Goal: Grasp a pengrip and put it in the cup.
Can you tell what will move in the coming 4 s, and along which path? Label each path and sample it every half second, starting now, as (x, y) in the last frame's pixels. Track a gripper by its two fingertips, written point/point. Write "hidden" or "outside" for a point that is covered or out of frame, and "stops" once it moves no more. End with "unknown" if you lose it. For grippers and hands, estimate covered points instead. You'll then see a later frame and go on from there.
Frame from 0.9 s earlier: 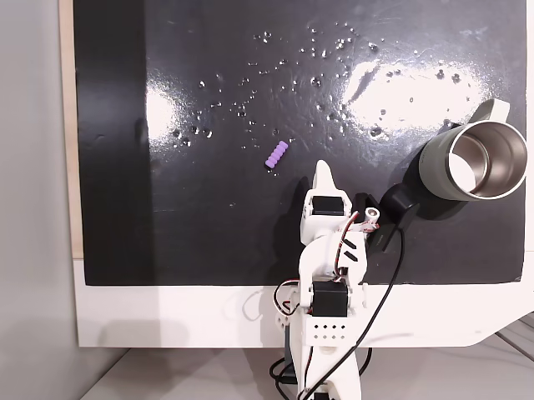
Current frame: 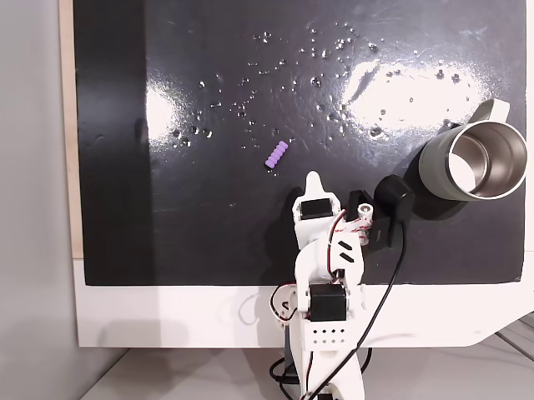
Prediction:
purple ribbed pen grip: (276, 154) (276, 154) hidden hidden hidden hidden hidden hidden (496, 155)
gripper: (318, 180)/(318, 180) (316, 149)/(316, 149) (294, 149)/(290, 143) (292, 159)/(282, 141) (281, 160)/(279, 158) (289, 153)/(288, 152) (389, 126)/(389, 125) (500, 159)/(500, 158) (503, 162)/(504, 158)

